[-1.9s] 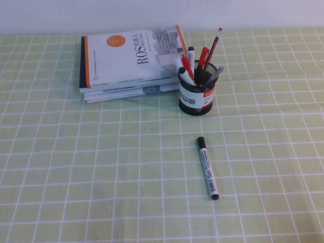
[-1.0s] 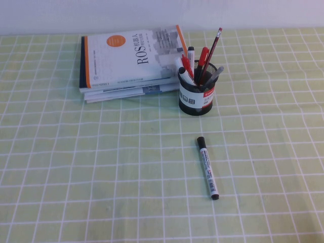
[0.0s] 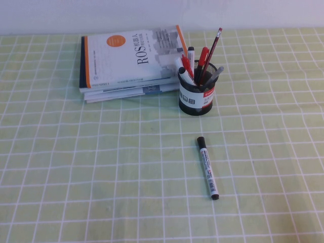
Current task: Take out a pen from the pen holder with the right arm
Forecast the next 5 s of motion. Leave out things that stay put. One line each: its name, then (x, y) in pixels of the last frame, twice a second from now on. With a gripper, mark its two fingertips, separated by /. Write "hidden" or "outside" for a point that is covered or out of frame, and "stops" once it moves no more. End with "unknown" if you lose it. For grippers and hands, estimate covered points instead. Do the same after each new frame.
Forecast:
black robot gripper: outside outside outside outside (242, 183)/(239, 165) (191, 162)/(193, 146) (187, 117)/(199, 104) (181, 96)/(195, 85) (178, 84)/(191, 74) (181, 78)/(189, 72) (182, 77)/(188, 72)

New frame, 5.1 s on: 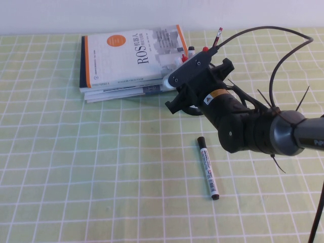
black robot gripper: (182, 77)/(188, 72) (183, 71)/(189, 66) (184, 65)/(190, 60) (185, 59)/(191, 54) (193, 85)/(200, 81) (201, 110)/(209, 108) (207, 132)/(216, 130) (207, 138)/(217, 136) (205, 138)/(215, 137) (204, 136)/(220, 136) (231, 142)/(243, 150)

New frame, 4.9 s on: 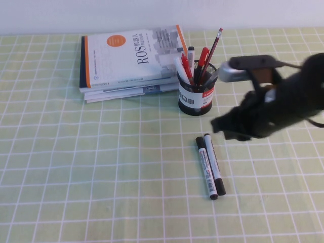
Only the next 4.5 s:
black robot gripper: (215, 131)/(227, 136) (297, 187)/(307, 206) outside outside outside outside outside outside outside outside

